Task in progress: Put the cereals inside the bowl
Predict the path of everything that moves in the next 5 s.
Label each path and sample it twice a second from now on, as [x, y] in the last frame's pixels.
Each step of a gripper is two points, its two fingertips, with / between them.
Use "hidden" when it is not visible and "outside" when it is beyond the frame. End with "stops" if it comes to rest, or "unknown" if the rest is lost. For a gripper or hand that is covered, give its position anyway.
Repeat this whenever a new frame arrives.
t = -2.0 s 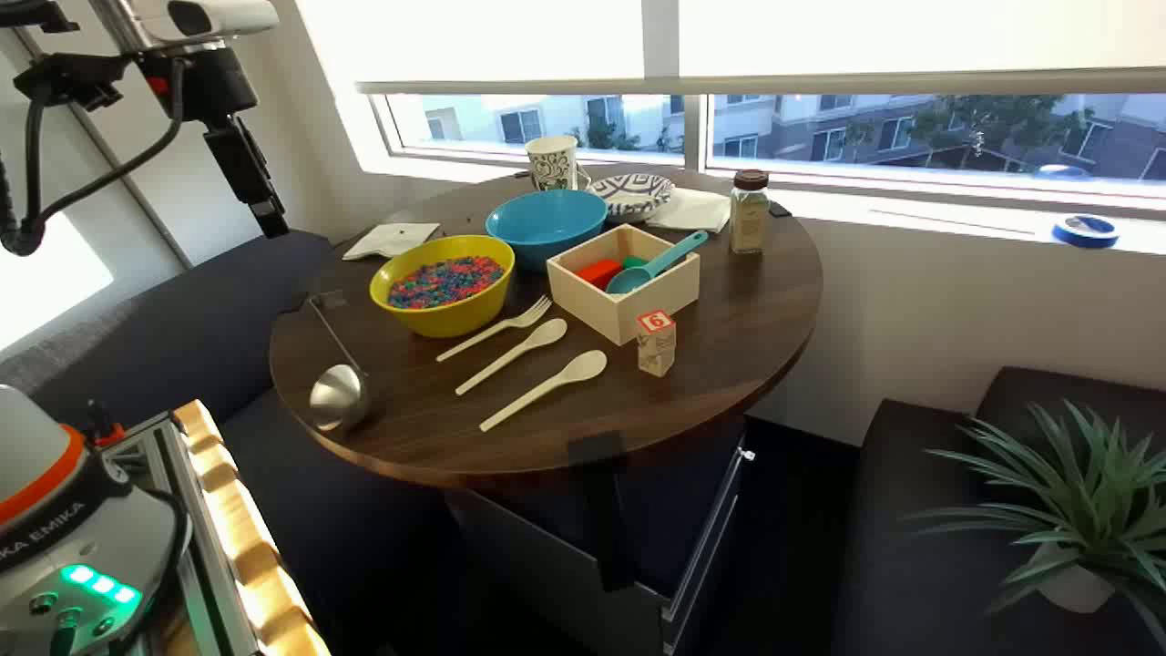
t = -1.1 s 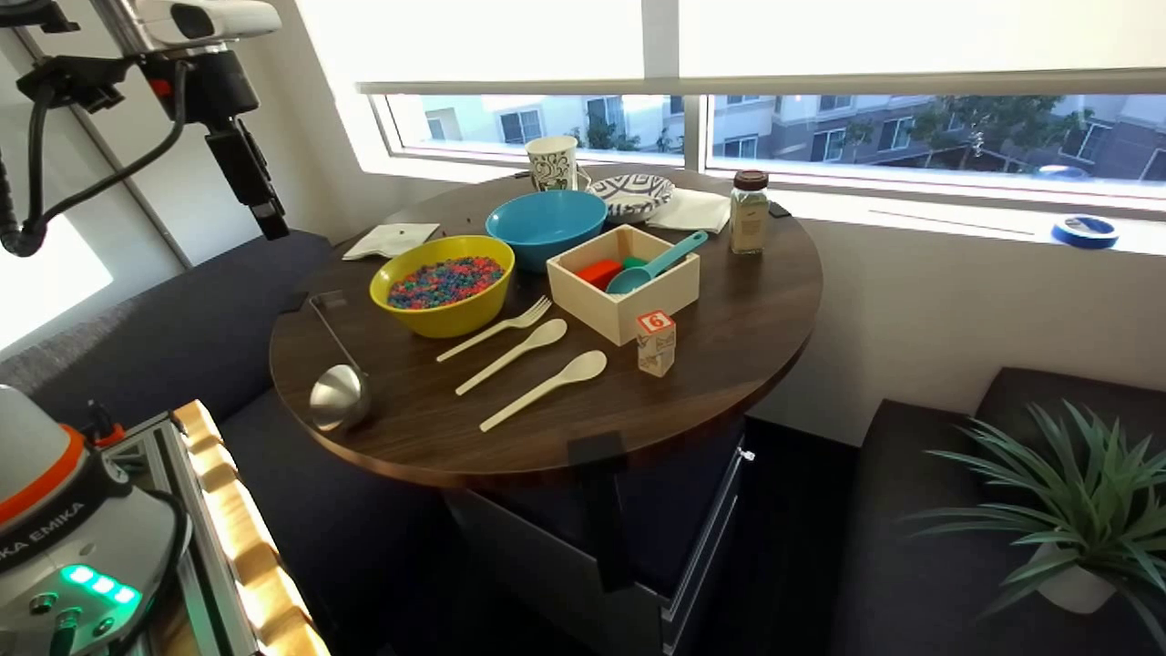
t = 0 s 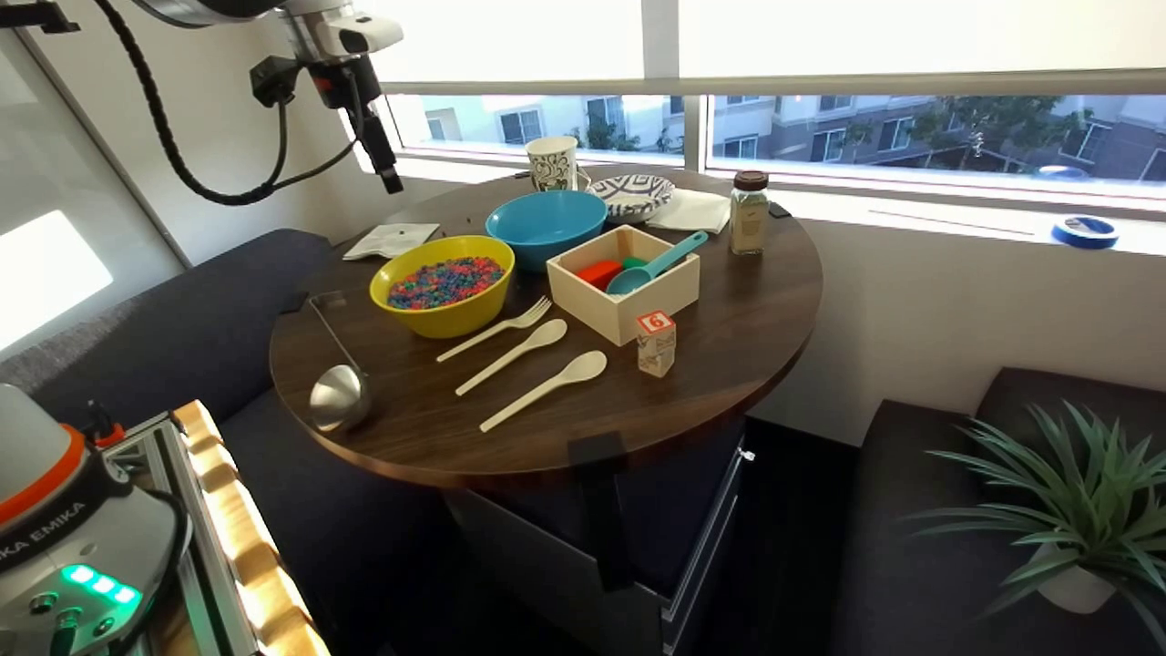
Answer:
gripper: [397, 191]/[384, 174] [437, 209]/[431, 187] [459, 234]/[458, 211] [464, 240]/[464, 226] [471, 242]/[472, 228] [472, 240]/[473, 230] [468, 245]/[471, 234] [469, 243]/[472, 235] [470, 240]/[471, 238] [465, 219]/[466, 217] [469, 193]/[470, 191]

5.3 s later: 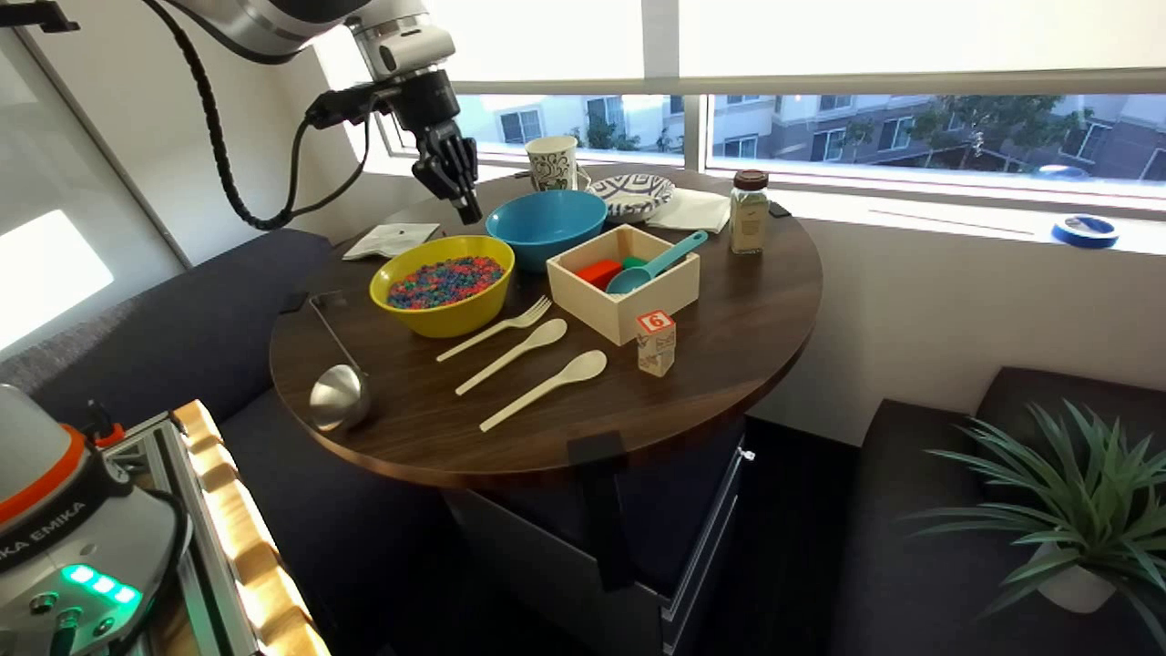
small cereal piece: [474, 220] [461, 246] hidden hidden hidden hidden hidden hidden hidden hidden hidden
gripper: [473, 223]/[475, 222] [459, 251]/[465, 247] [440, 234]/[459, 219] [414, 204]/[427, 182] [442, 210]/[449, 186] [466, 222]/[471, 204] [477, 237]/[482, 221] [481, 242]/[484, 231] [481, 234]/[481, 232] [474, 205]/[475, 203] [468, 213]/[470, 211]

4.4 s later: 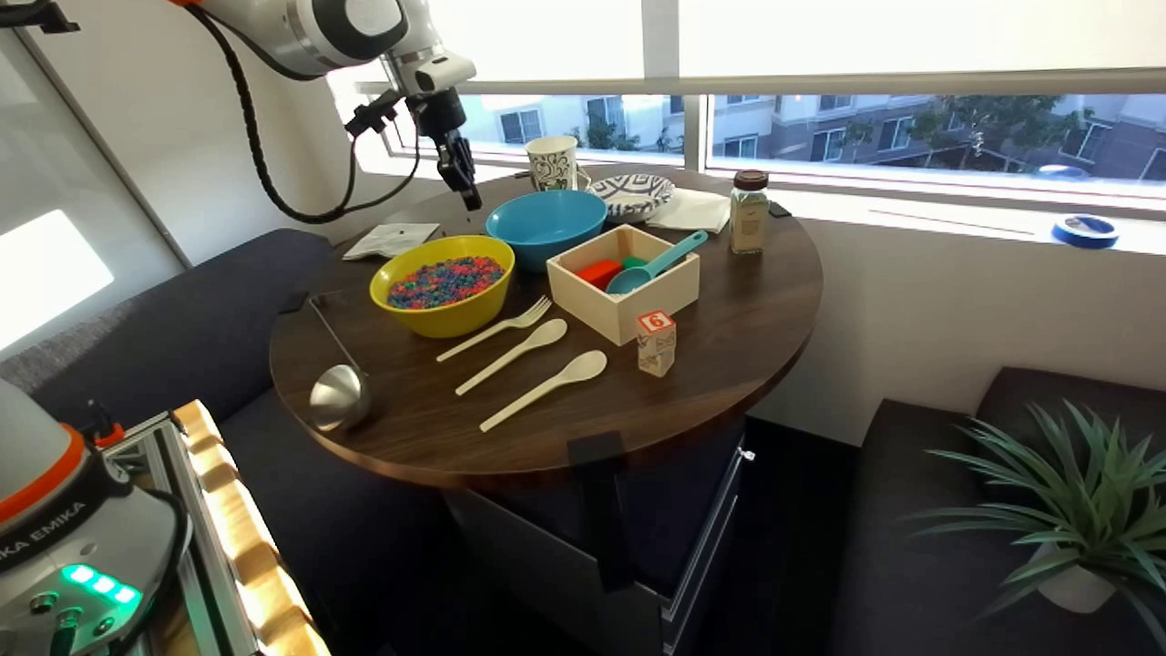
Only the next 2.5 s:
gripper: [476, 210]/[477, 208] [468, 206]/[470, 204] [462, 239]/[464, 238] [443, 242]/[461, 228] [411, 204]/[420, 187] [359, 173]/[349, 160]

